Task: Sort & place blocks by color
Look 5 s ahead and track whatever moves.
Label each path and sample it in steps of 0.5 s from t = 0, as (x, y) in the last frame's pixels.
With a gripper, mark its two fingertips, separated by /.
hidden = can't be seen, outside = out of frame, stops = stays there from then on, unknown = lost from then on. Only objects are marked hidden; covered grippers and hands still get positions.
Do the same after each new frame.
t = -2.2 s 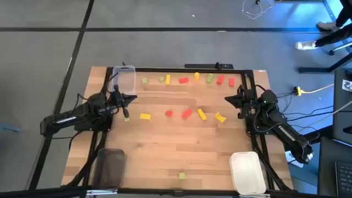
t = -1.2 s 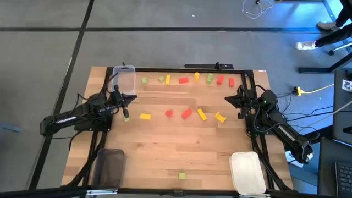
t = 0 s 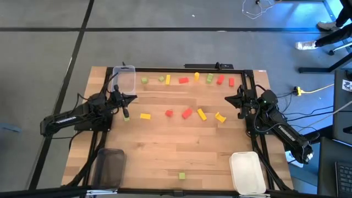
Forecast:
robot's left gripper: (137, 97)/(137, 97) (137, 95)/(137, 95) (132, 89)/(132, 89) (142, 92)/(142, 92) (145, 107)/(145, 107) (145, 108)/(148, 109) (146, 105)/(150, 111) (146, 107)/(146, 115) (144, 113)/(143, 121) (149, 114)/(147, 121) (148, 114)/(147, 121)

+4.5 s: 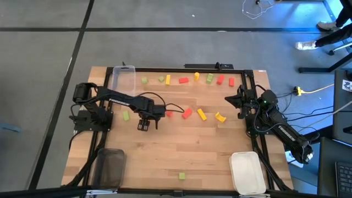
robot's left gripper: (149, 114)/(147, 121) (148, 114)/(147, 121) (151, 114)/(150, 121) (150, 116)/(150, 120) (155, 115)/(155, 119) (153, 91)/(155, 95) (129, 74)/(133, 76) (125, 80)/(129, 82) (126, 81)/(130, 82) (125, 82)/(129, 83) (127, 83)/(131, 85)
robot's right gripper: (225, 98)/(225, 98) (225, 98)/(225, 98) (225, 98)/(225, 98) (225, 98)/(225, 98) (226, 106)/(226, 106) (226, 103)/(226, 102) stops

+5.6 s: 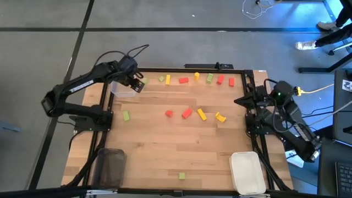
robot's left gripper: (136, 82)/(140, 85) (145, 92)/(147, 96) (146, 93)/(148, 97) stops
robot's right gripper: (234, 101)/(234, 100) (233, 102)/(233, 102) (230, 96)/(230, 96) (240, 100)/(240, 100) (232, 104)/(234, 101) (224, 109)/(227, 106) (221, 116)/(223, 112) (230, 126)/(228, 121) (224, 124)/(222, 119) stops

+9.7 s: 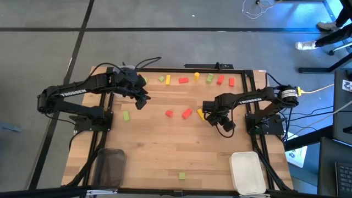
yellow arch block: hidden hidden hidden hidden hidden hidden hidden (213, 108) hidden hidden (180, 90)
robot's left gripper: (148, 94)/(150, 98) (148, 94)/(150, 98) (148, 94)/(150, 98) (148, 93)/(150, 97) (148, 93)/(150, 97) (148, 93)/(150, 97) (148, 93)/(150, 97) (148, 93)/(150, 97) (148, 92)/(150, 96) (148, 92)/(150, 96) (160, 87)/(159, 92)
robot's right gripper: (220, 123)/(218, 120) (220, 117)/(217, 114) (222, 116)/(219, 113) (221, 116)/(218, 113) (220, 114)/(217, 111) (221, 113)/(218, 110) (222, 114)/(219, 112) (217, 113)/(216, 112) (208, 107)/(208, 107) (195, 101)/(194, 100) (183, 96)/(182, 95)

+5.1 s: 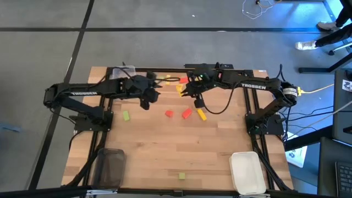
yellow arch block: (180, 90) (179, 90) (179, 91) (179, 91) (164, 79) hidden hidden hidden hidden (125, 85) (125, 85)
robot's left gripper: (163, 87)/(162, 92) (177, 90)/(175, 94) (181, 89)/(179, 93) (181, 91)/(180, 92) (168, 81)/(168, 82) (138, 74)/(139, 74) (127, 86)/(128, 86) (127, 85)/(128, 85) (132, 81)/(134, 81) (134, 79)/(136, 80) (135, 79)/(136, 80)
robot's right gripper: (181, 95)/(181, 94) (180, 94)/(180, 93) (180, 96)/(179, 95) (179, 96)/(179, 94) (182, 90)/(182, 85) (185, 86)/(185, 81) (186, 87)/(185, 82) (186, 87)/(185, 82) (191, 93)/(190, 88) (199, 103)/(198, 99) (200, 105)/(200, 102)

